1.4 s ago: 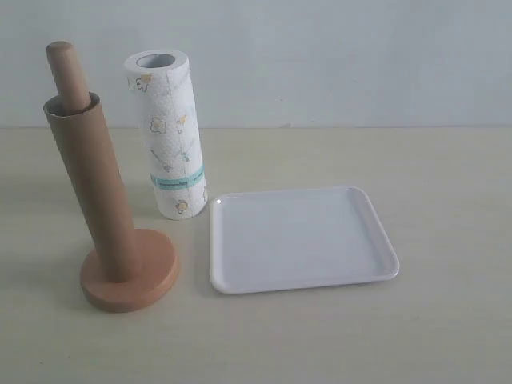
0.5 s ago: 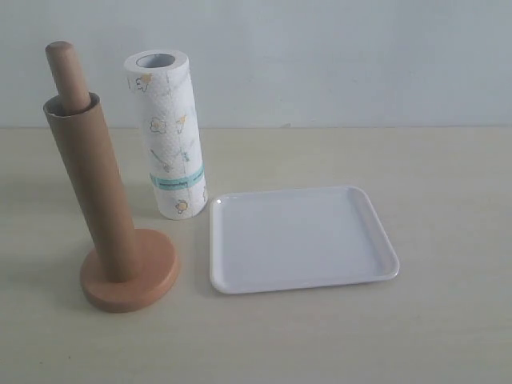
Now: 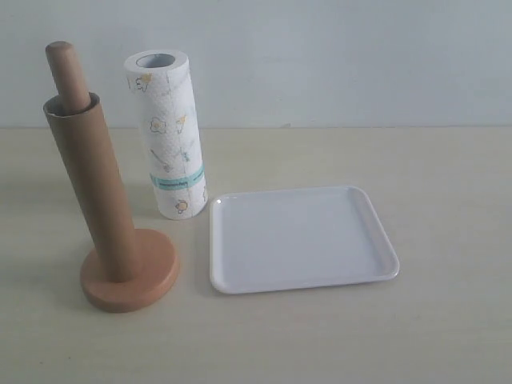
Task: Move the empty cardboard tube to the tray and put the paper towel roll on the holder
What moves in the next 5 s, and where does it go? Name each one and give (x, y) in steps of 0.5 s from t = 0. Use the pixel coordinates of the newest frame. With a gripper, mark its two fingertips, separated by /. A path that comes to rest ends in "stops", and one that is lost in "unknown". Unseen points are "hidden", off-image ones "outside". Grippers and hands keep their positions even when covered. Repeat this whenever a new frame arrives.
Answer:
brown cardboard tube: (95, 186) (95, 186) (95, 186) (95, 186) (95, 186) (96, 185) (97, 185) (101, 183) (112, 174) (95, 140) (36, 64)
robot's left gripper: outside outside outside outside (5, 166)/(8, 166) (41, 195)/(57, 201) (61, 172)/(125, 198) (92, 181)/(147, 204) (100, 181)/(136, 197) (84, 145)/(123, 162) outside/(45, 61)

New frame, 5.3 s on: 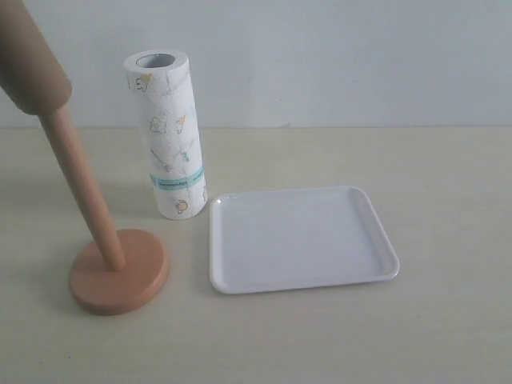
brown cardboard tube: (3, 11) hidden hidden (148, 8) (277, 66) (300, 156) (297, 202) (295, 216) (293, 225) (291, 227) (288, 226)
robot's left gripper: outside outside outside outside (285, 31)/(304, 90) (299, 128)/(307, 174) (302, 188)/(310, 228) (298, 198)/(305, 237) (299, 204)/(305, 241) stops

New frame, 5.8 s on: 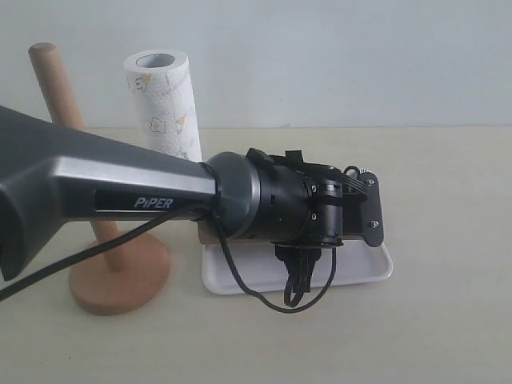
brown cardboard tube: (284, 224) (298, 212) stops
robot's left gripper: (294, 203)/(296, 240) (301, 201)/(305, 248) (298, 201)/(302, 248) (281, 191)/(285, 239) (272, 166)/(274, 171) (271, 116)/(274, 121) outside outside outside outside outside

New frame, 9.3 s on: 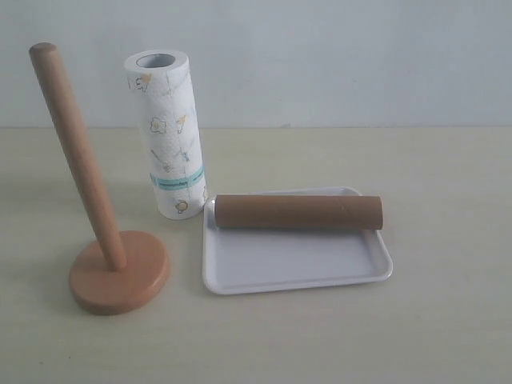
robot's right gripper: outside outside outside outside outside (420, 118)/(422, 119) (343, 143)/(344, 144) (330, 174)/(333, 174) (364, 258)/(367, 256) (300, 220)/(303, 218) (254, 161)/(257, 160)

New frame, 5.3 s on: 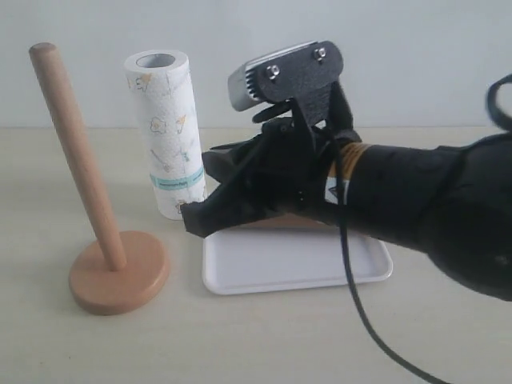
robot's right gripper: (208, 159)/(210, 157) (195, 147)/(198, 146) (184, 143)/(187, 142) (162, 152)/(223, 131) (159, 144)/(235, 119) (138, 145)/(210, 122) (136, 137)/(204, 120) (137, 139)/(202, 118) (129, 139)/(192, 118) (132, 147)/(193, 125) (139, 137)/(186, 120)

